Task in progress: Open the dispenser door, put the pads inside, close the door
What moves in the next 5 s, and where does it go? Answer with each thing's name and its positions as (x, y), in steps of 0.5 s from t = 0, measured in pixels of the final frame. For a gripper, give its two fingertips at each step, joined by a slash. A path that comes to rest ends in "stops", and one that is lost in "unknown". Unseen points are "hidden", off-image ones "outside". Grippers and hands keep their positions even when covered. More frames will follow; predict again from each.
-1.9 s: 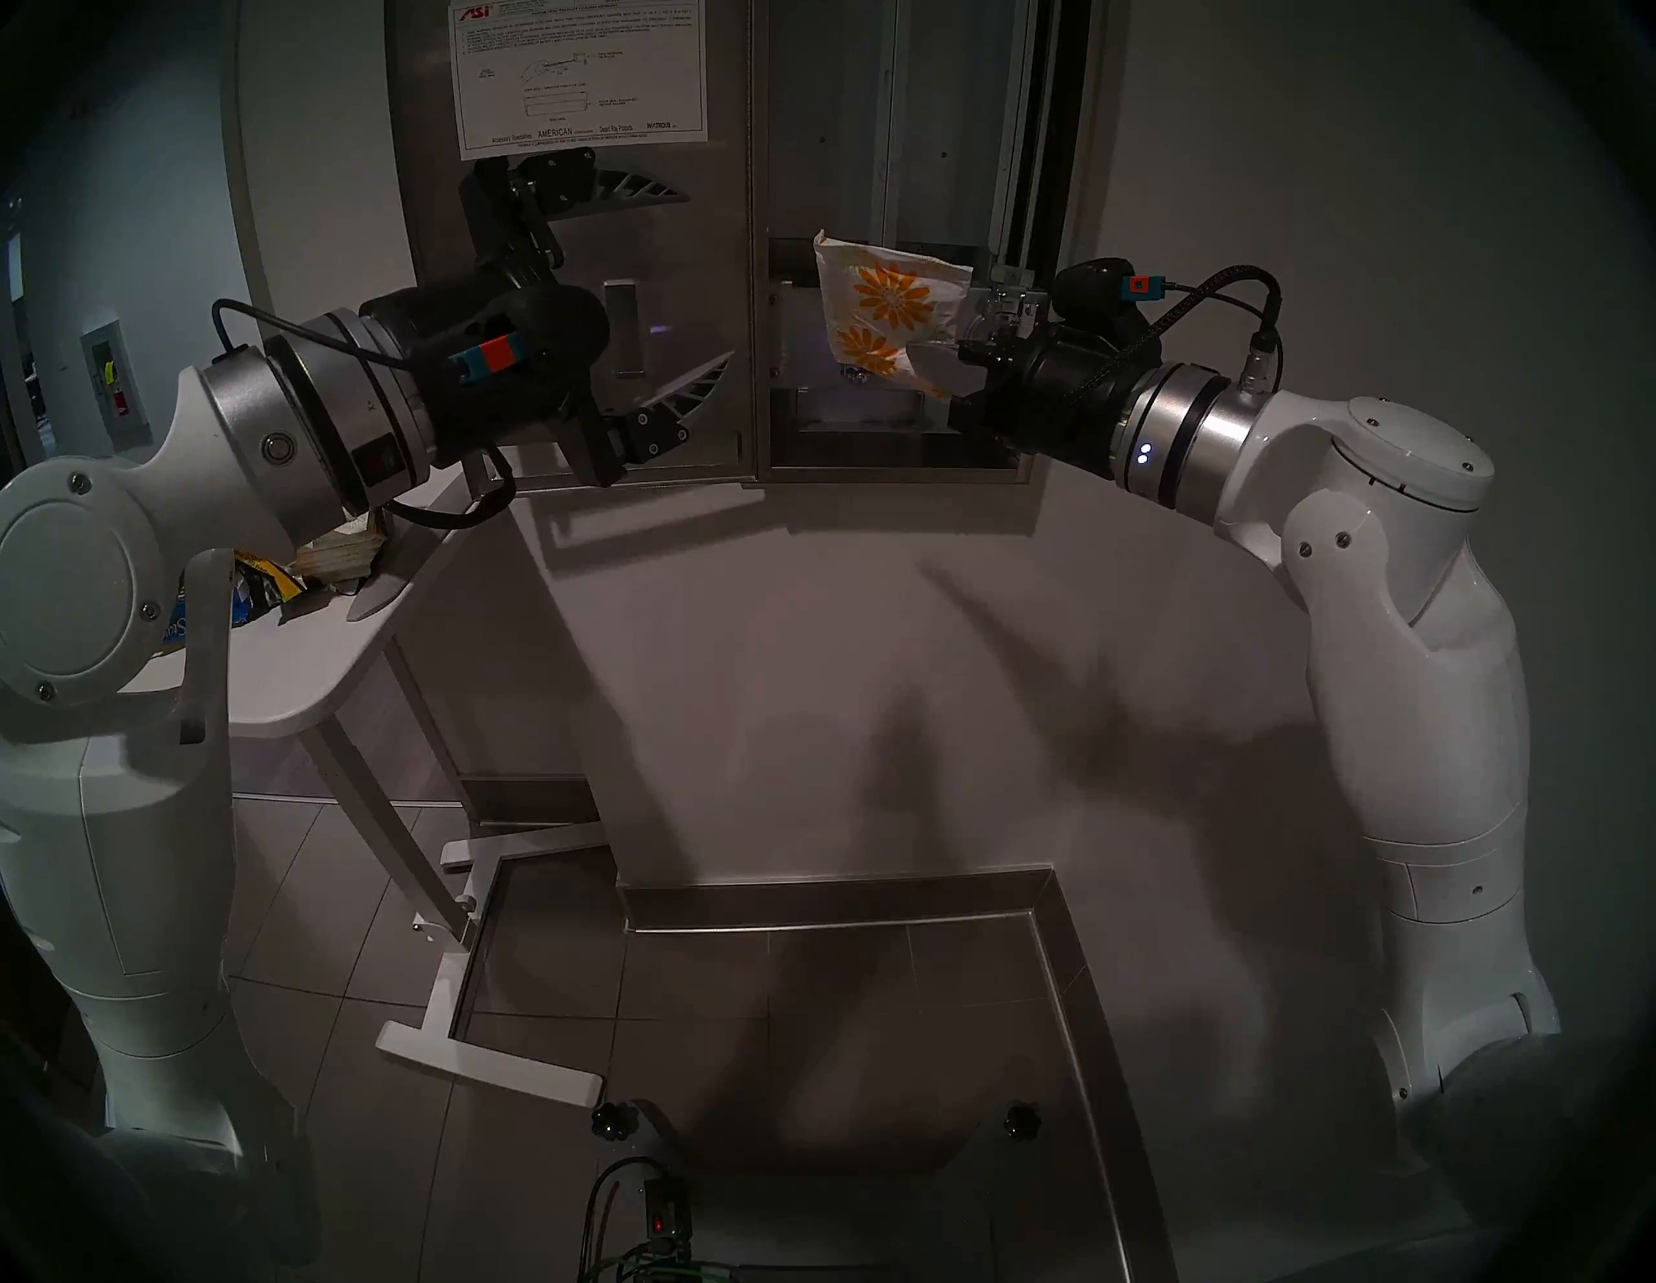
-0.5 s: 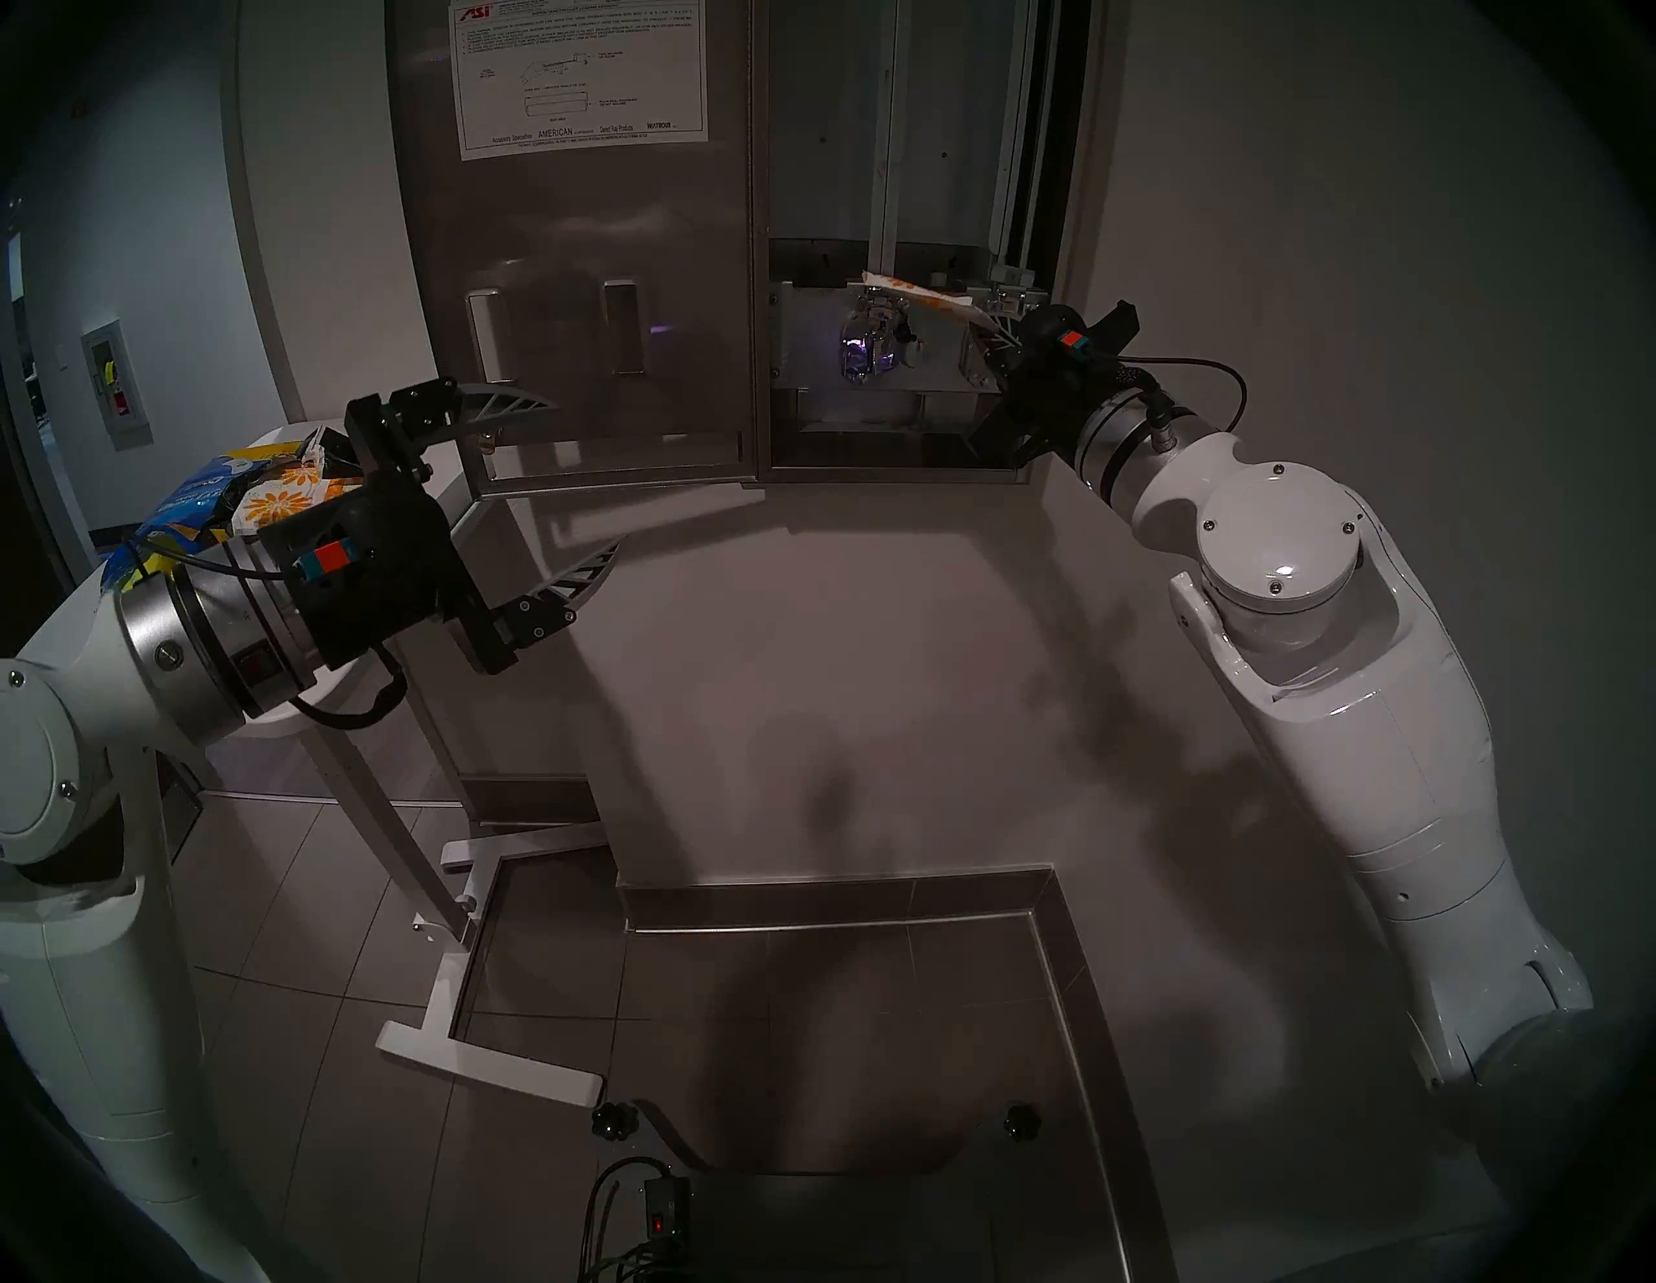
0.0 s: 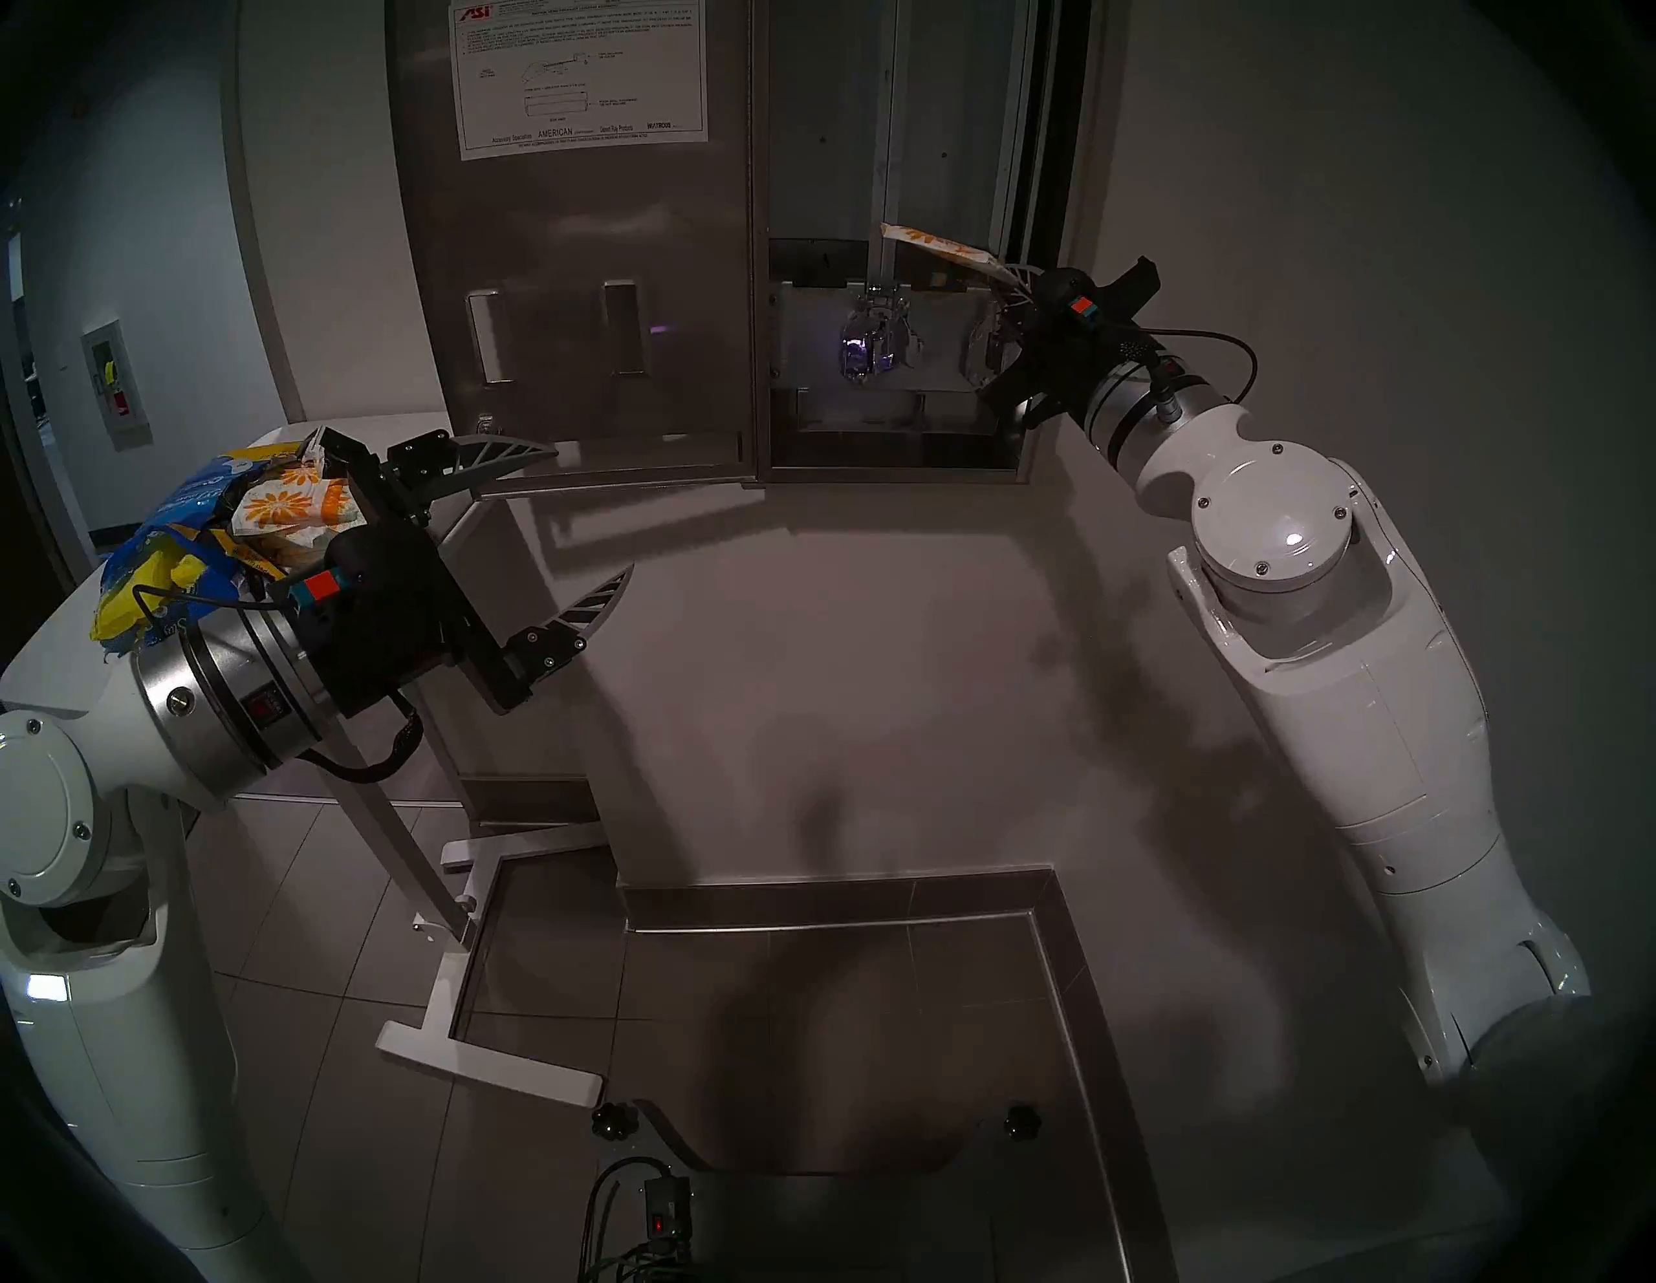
robot's right gripper: (1030, 291)/(1028, 293) (1039, 282)/(1037, 284) (1035, 293)/(1032, 295) (1009, 317)/(1008, 319) (1007, 302)/(1005, 304) (1012, 289)/(1010, 291) (984, 290)/(983, 292) (964, 290)/(962, 292) (955, 276)/(953, 277) (981, 268)/(979, 269) (984, 264)/(982, 266)

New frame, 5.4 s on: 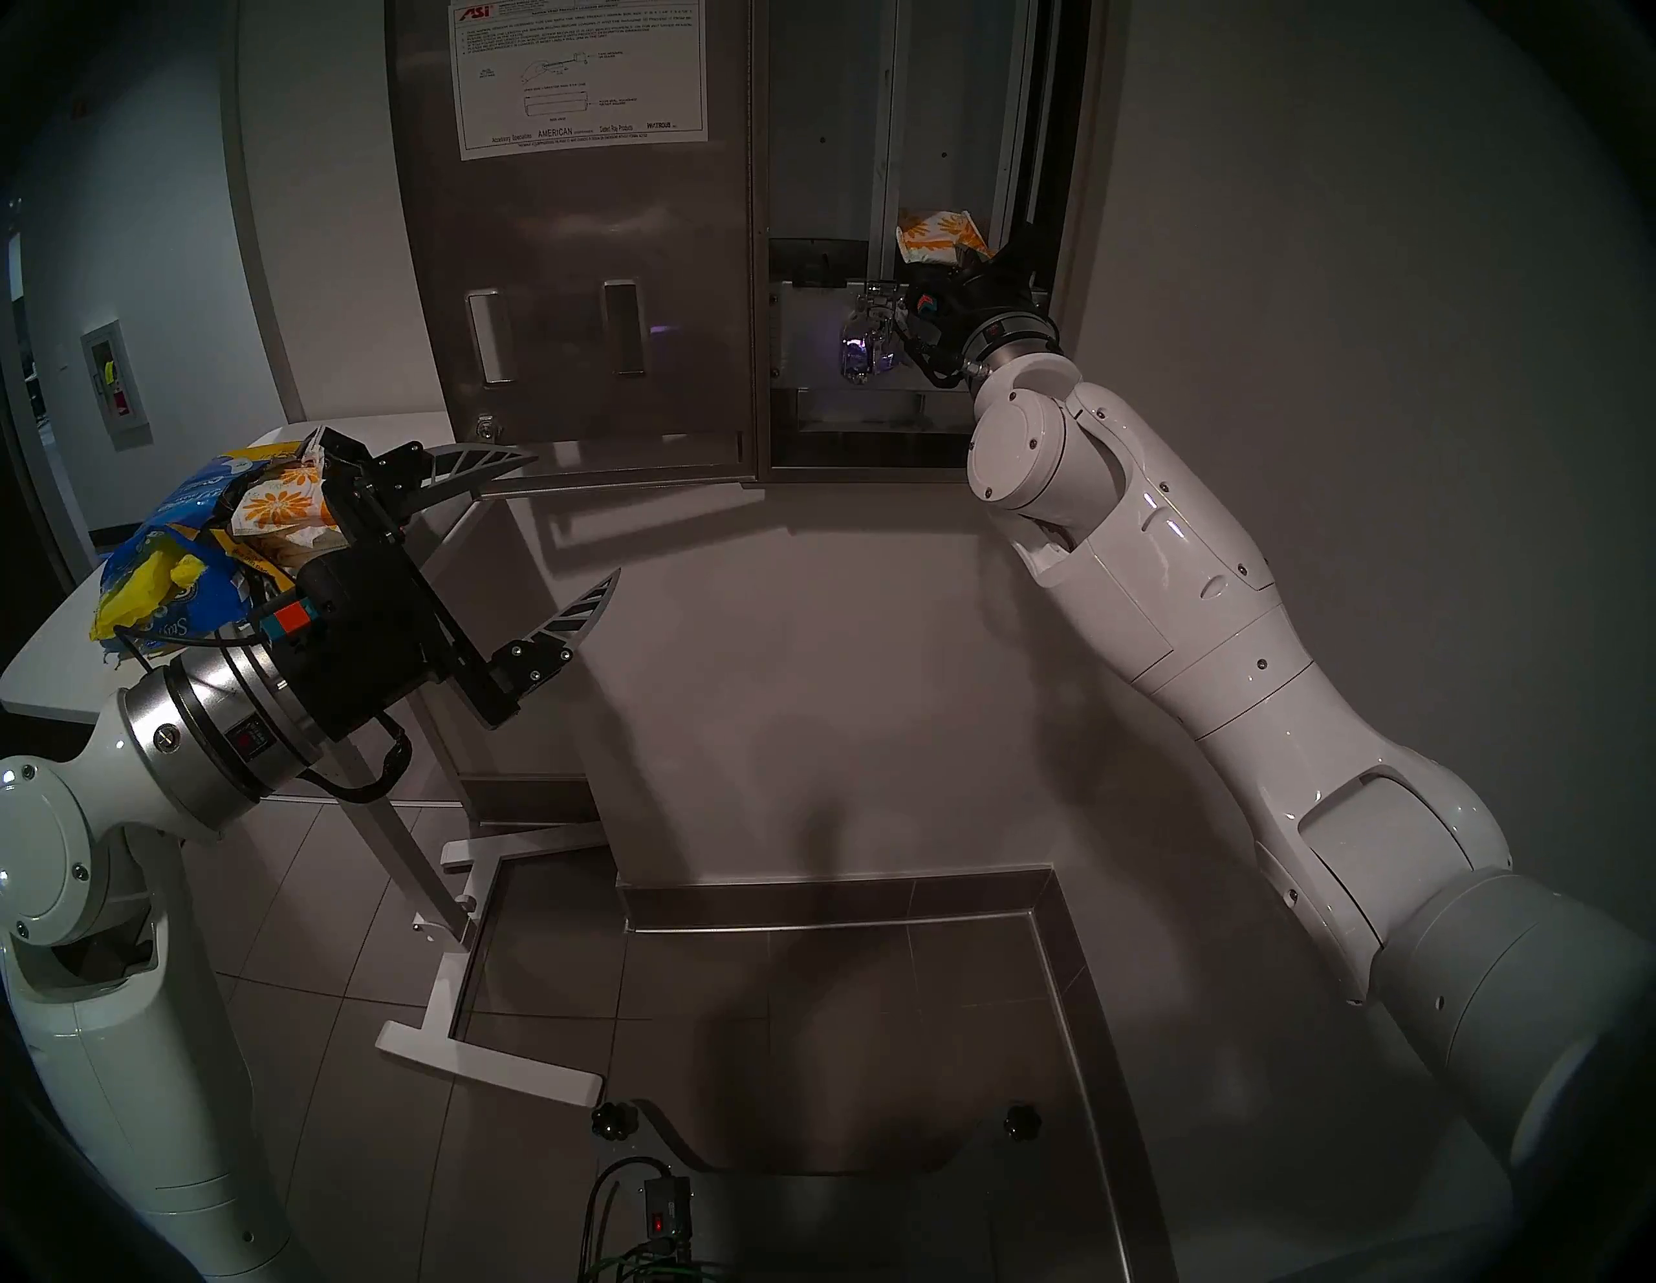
robot's right gripper: (968, 266)/(967, 268) (963, 265)/(962, 267) (964, 264)/(963, 266) (965, 253)/(964, 255) (963, 257)/(962, 260) (969, 255)/(968, 257) (965, 259)/(965, 261) (964, 257)/(963, 260) (970, 229)/(962, 261) (973, 215)/(963, 249) (981, 183)/(957, 266)

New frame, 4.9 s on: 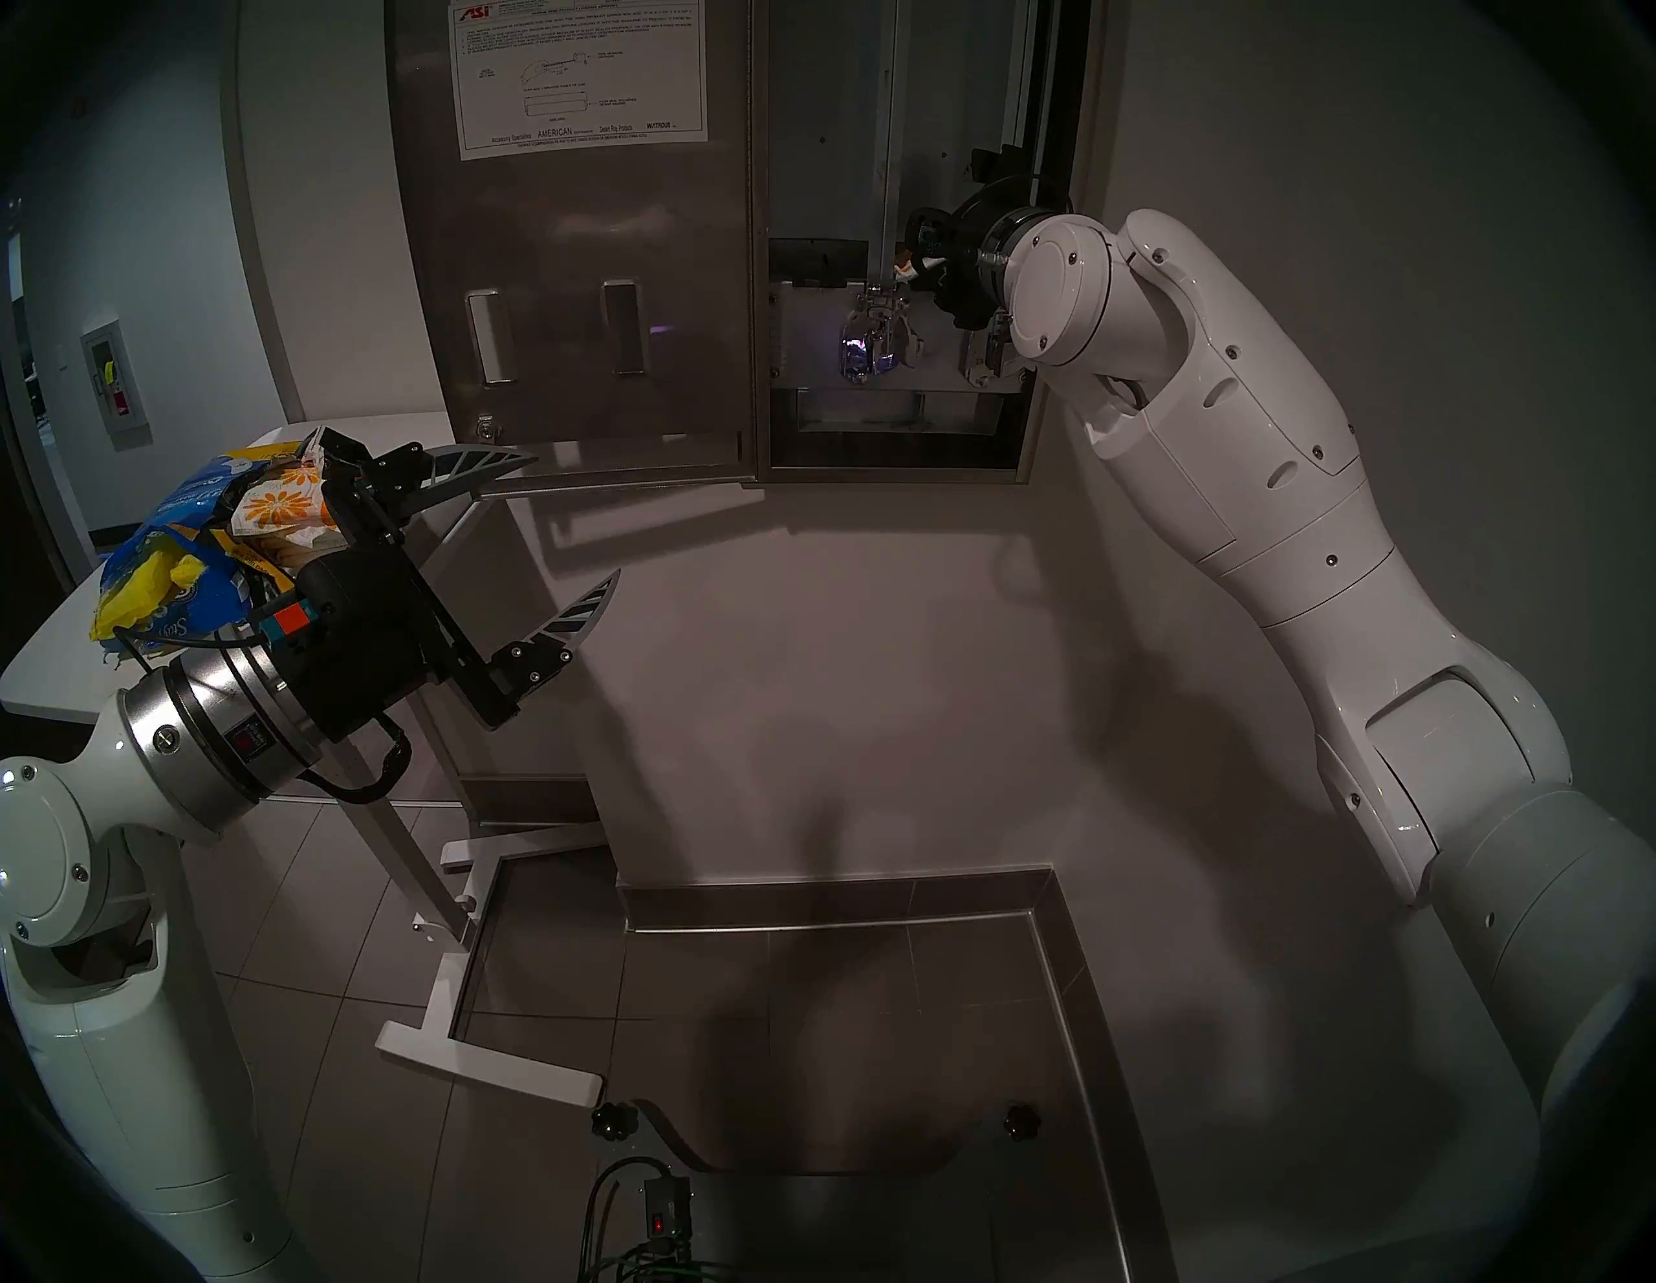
robot's right gripper: (981, 182)/(958, 266) (977, 185)/(953, 271) (962, 238)/(941, 323) (968, 241)/(947, 331) (968, 211)/(945, 305) (985, 158)/(948, 257) (1085, 113)/(1024, 207) (1172, 153)/(1094, 231) (1209, 244)/(1122, 302) (1222, 311)/(1131, 356) (1222, 358)/(1131, 396)

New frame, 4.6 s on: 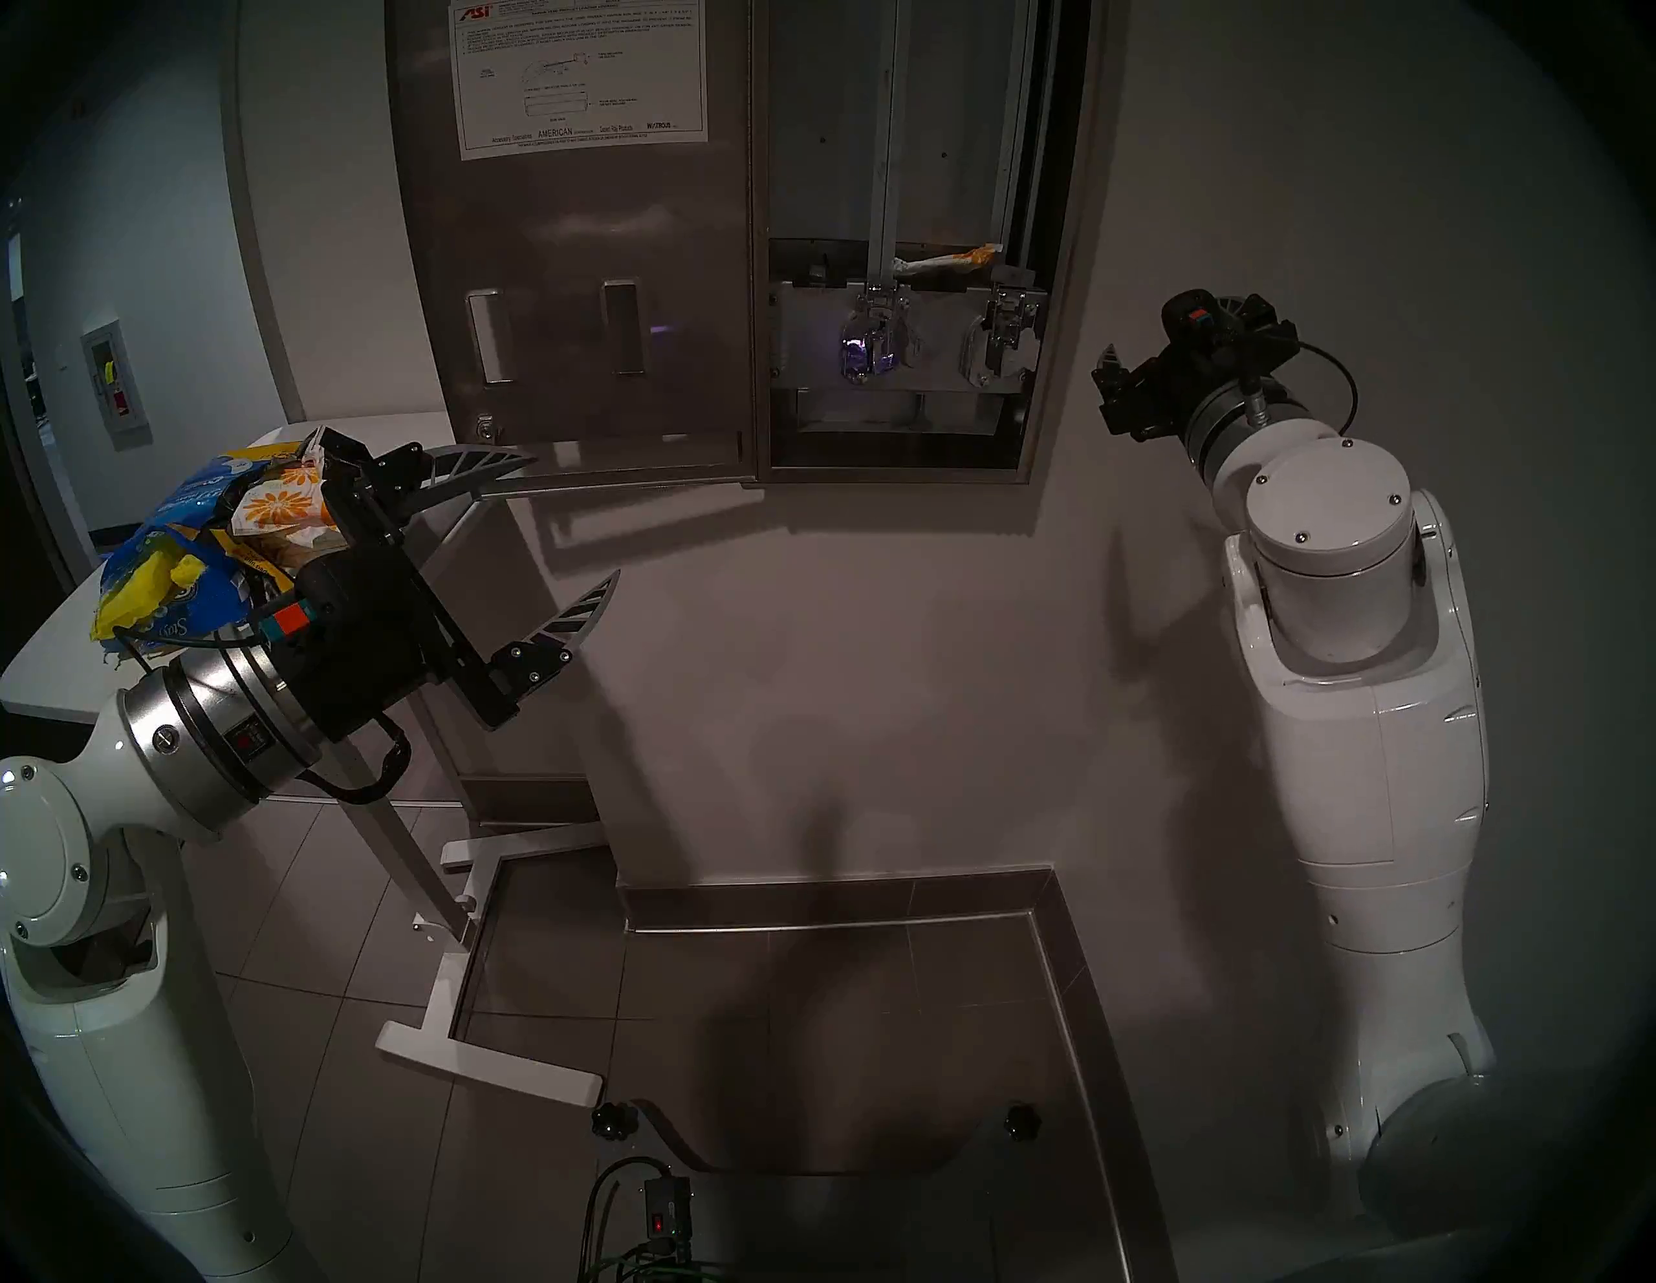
robot's left gripper: (476, 487)/(561, 603) (476, 486)/(561, 603) (476, 486)/(561, 602) (476, 486)/(561, 602) (458, 456)/(543, 580) (389, 404)/(473, 543) (251, 392)/(312, 538) (118, 447)/(137, 575) (96, 490)/(104, 602) outside/(89, 651) outside/(84, 685)
robot's right gripper: (1223, 323)/(1131, 366) (1222, 362)/(1131, 400) stops

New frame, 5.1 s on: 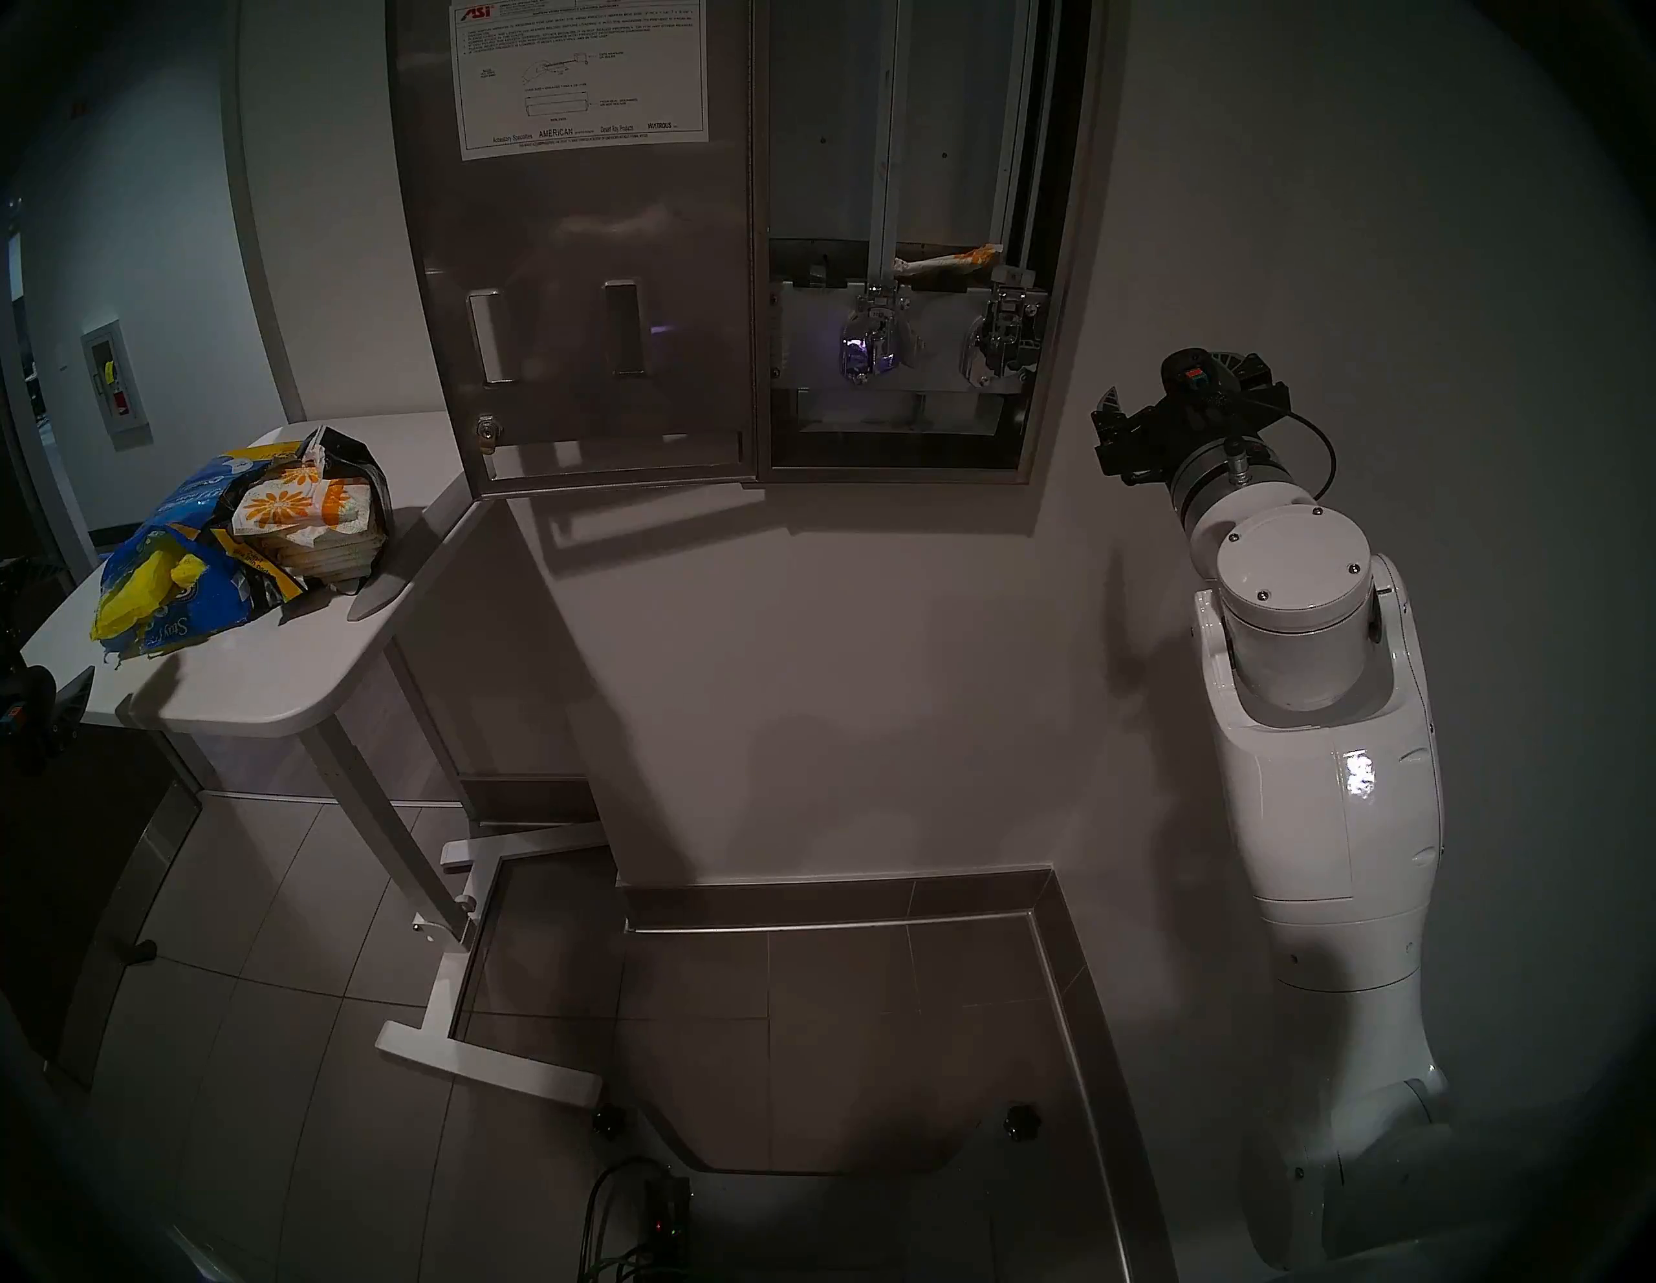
robot's left gripper: outside/(84, 687) outside/(82, 673) outside/(83, 672) outside/(93, 659) (83, 570)/(96, 656) outside/(95, 656) outside/(95, 656) (88, 570)/(114, 658) (90, 561)/(118, 645) stops

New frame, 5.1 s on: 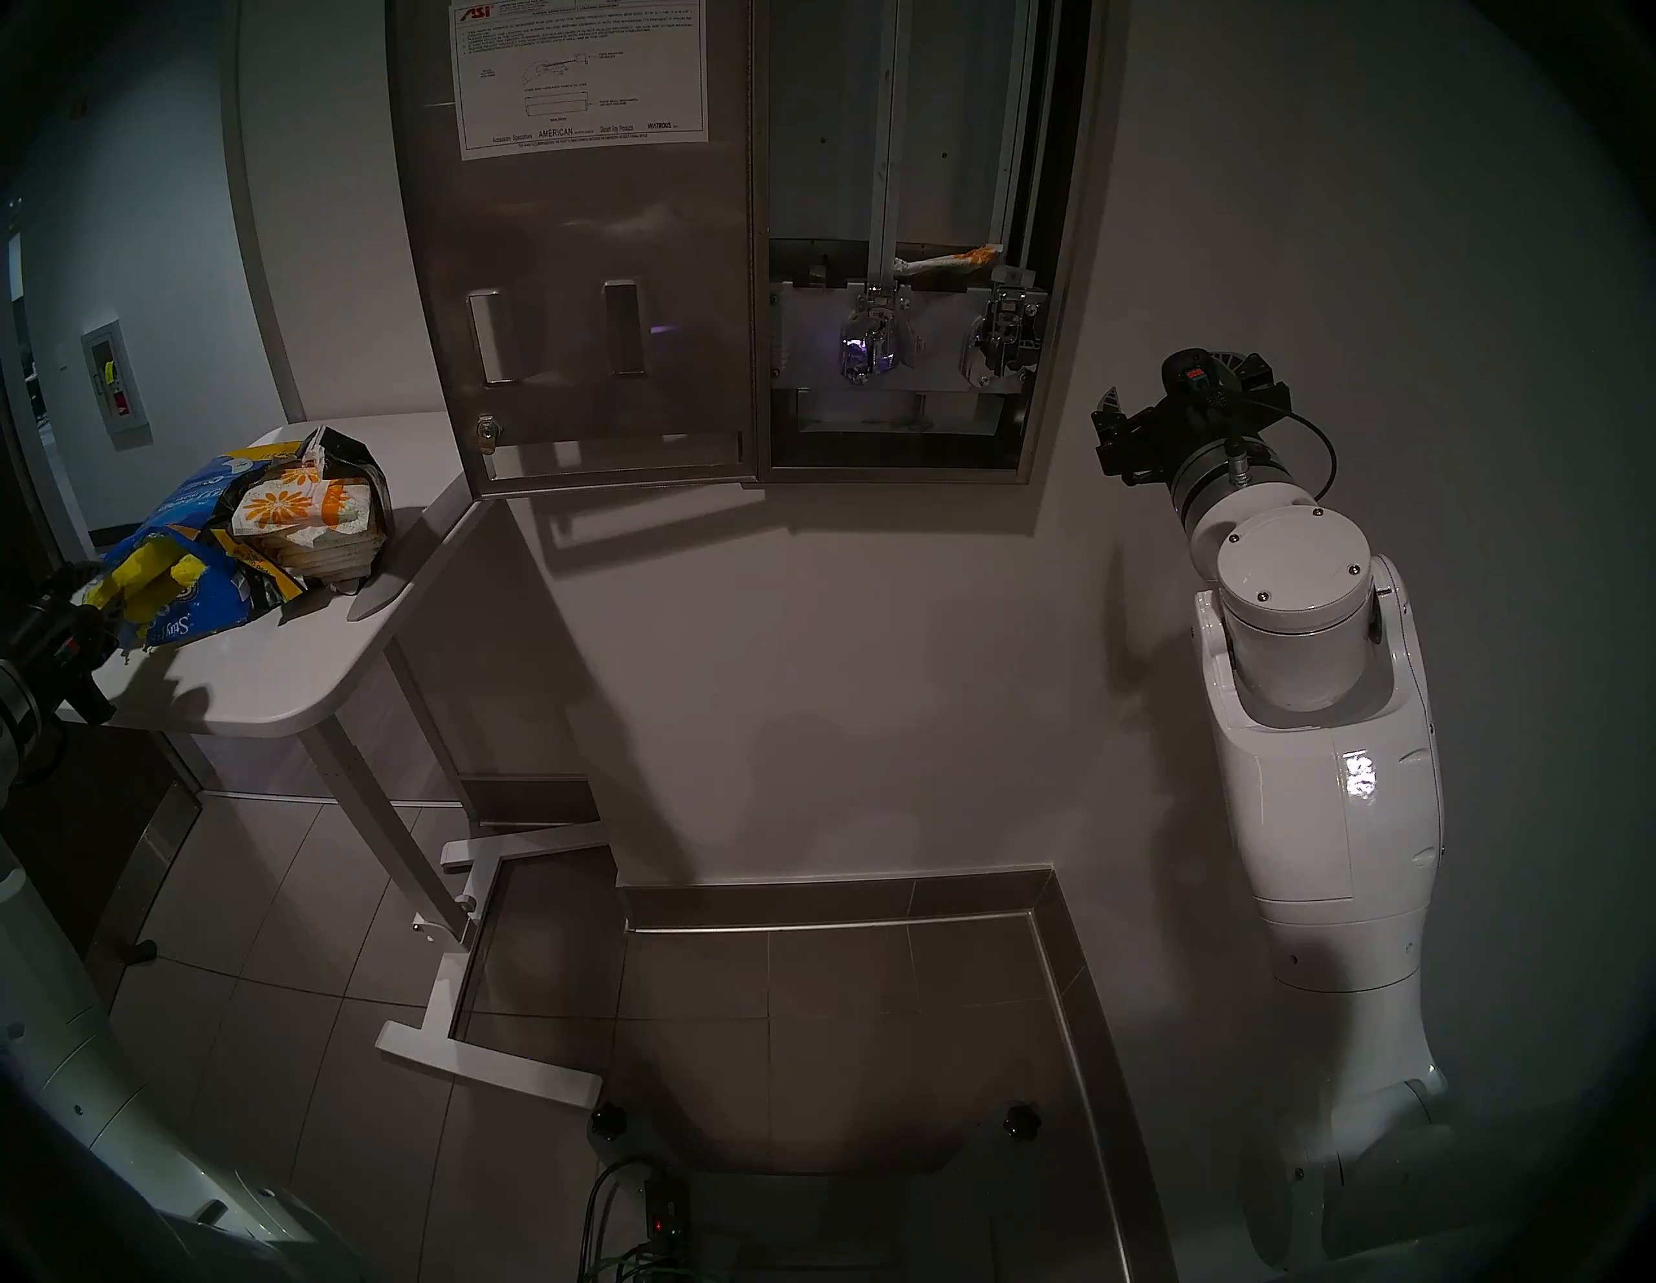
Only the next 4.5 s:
yellow wrapped pad: (137, 579) (146, 577) (148, 581) (143, 594) (165, 620) (177, 640) (181, 651) (181, 669) stops
robot's left gripper: (87, 561)/(114, 640) (97, 605)/(102, 619) (95, 617)/(96, 620) (94, 651)/(95, 655) (97, 662)/(99, 665) (99, 641)/(101, 644) (111, 676)/(112, 679) (123, 719)/(127, 726) (107, 695)/(138, 759) (94, 676)/(129, 755)

